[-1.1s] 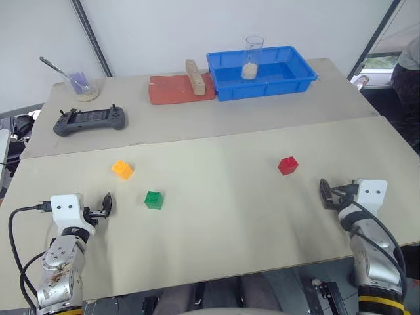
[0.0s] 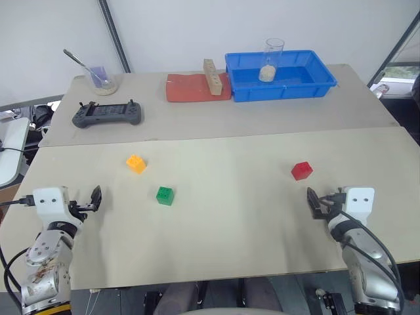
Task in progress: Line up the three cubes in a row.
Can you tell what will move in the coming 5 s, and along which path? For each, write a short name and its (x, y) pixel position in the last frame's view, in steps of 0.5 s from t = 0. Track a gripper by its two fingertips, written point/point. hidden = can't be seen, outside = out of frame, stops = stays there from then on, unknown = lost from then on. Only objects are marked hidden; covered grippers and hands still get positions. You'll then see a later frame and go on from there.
red cube: (302, 171) (299, 169) (295, 167) (295, 166) (282, 175) (261, 189) (255, 191) (255, 192) (263, 193) stops
green cube: (165, 196) (162, 197) (158, 199) (157, 199) (156, 199) (156, 199) (155, 200) (154, 200) (161, 196) (159, 196) (178, 173)
yellow cube: (136, 164) (133, 166) (127, 168) (126, 169) (125, 168) (123, 168) (123, 168) hidden (131, 164) stops
left gripper: (99, 185)/(64, 189) (140, 168)/(118, 151) (207, 176)/(203, 141) (213, 181)/(211, 146) (205, 197)/(205, 162) (196, 216)/(198, 179) (194, 209)/(190, 174) (176, 192)/(161, 164) (167, 195)/(143, 182) (168, 198)/(154, 192) (184, 179)/(175, 168)
right gripper: (308, 187)/(340, 188) (301, 189)/(332, 184) (289, 176)/(317, 171) (283, 167)/(306, 163) (273, 180)/(285, 171) (256, 199)/(259, 182) (254, 200)/(254, 181) (255, 197)/(251, 167) (223, 193)/(220, 156) (216, 179)/(216, 141) (231, 190)/(234, 153)

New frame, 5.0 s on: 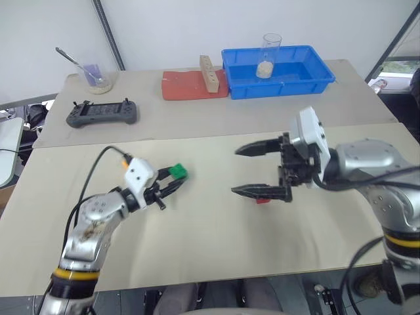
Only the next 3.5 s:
green cube: (178, 173) (226, 198) (233, 195) stops
yellow cube: (131, 165) (125, 167) (127, 167) (128, 166) (130, 166) (144, 172) (169, 184) (194, 196)
left gripper: (184, 179)/(175, 168) (231, 205)/(225, 190) (238, 206)/(232, 187) (203, 195)/(189, 174) (140, 170)/(113, 158) (146, 176)/(124, 165) (172, 189)/(159, 176) (198, 202)/(193, 187)
right gripper: (231, 190)/(234, 153) (253, 210)/(257, 173) (253, 206)/(258, 171) (233, 193)/(239, 156) (201, 171)/(207, 133) (204, 175)/(209, 138) (219, 188)/(224, 152) (235, 201)/(239, 166)

